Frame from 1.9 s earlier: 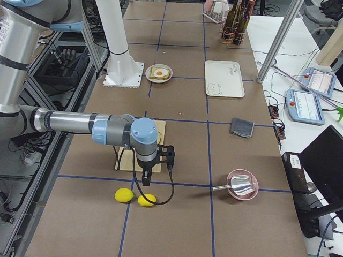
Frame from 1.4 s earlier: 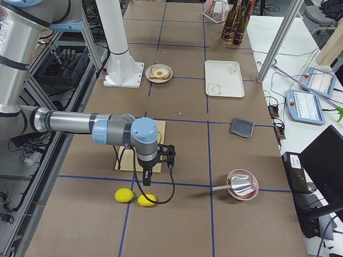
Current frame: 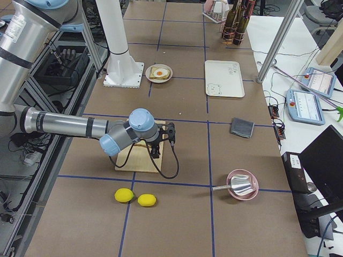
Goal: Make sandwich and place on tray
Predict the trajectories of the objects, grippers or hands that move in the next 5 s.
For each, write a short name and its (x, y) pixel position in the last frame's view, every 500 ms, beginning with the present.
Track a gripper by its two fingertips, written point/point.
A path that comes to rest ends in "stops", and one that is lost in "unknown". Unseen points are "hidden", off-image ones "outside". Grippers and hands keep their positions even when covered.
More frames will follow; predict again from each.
plain bread slice: (149, 139) (149, 139) (149, 139) (149, 139) (149, 139) (146, 135) (142, 127) (146, 112) (156, 90) (162, 75) (161, 71)
robot's right gripper: (159, 137)/(159, 154) (155, 141)/(154, 157) (152, 141)/(151, 155) (148, 141)/(148, 153) (147, 140)/(147, 149) (147, 143)/(147, 145) (144, 138)/(144, 139) (145, 119)/(145, 120) (159, 95)/(159, 96) (167, 75)/(167, 76) (161, 68)/(161, 69)

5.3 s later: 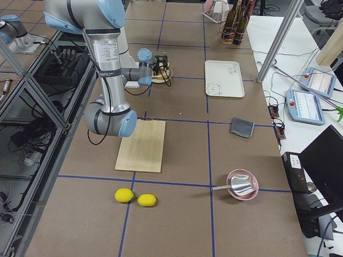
robot's left gripper: outside outside outside outside outside outside (186, 19)/(182, 21) (171, 47)/(172, 48) (168, 61)/(168, 63) (164, 64)/(164, 66) (161, 67)/(161, 68)
robot's right gripper: (159, 70)/(159, 71) (160, 73)/(160, 74) (166, 69)/(165, 78) (182, 76)/(181, 88) (188, 103)/(191, 116) (175, 143)/(180, 158) (156, 173)/(159, 192) (154, 177)/(156, 196) stops

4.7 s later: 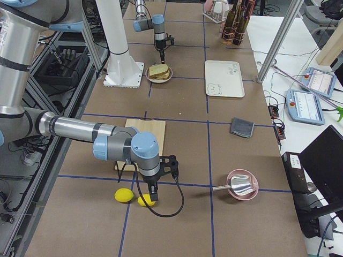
plain bread slice: (159, 70) (159, 70) (159, 70) (172, 69) (197, 65) (216, 64) (218, 68) (220, 71) (222, 73) stops
round white plate: (159, 74) (159, 74) (160, 74) (173, 72) (199, 69) (217, 67) (219, 71) (221, 75) (222, 78) stops
bread slice with fried egg: (160, 73) (160, 74) (160, 74) (173, 72) (199, 68) (218, 67) (220, 71) (222, 75) (223, 78) stops
robot's left gripper: (162, 65)/(162, 67) (160, 67)/(160, 68) (159, 68)/(159, 68) (166, 64)/(166, 65) (192, 57)/(192, 57) (216, 59)/(217, 59) (220, 66)/(220, 66) (218, 62)/(219, 65) (209, 45)/(208, 49) (197, 18)/(193, 23) (190, 1)/(185, 6)
robot's right gripper: (153, 178)/(155, 198) (153, 179)/(155, 199) (152, 180)/(154, 200) (152, 182)/(154, 202) (152, 183)/(154, 203) (152, 184)/(154, 204) (152, 185)/(153, 205) (151, 186)/(152, 207) (150, 187)/(150, 208) stops

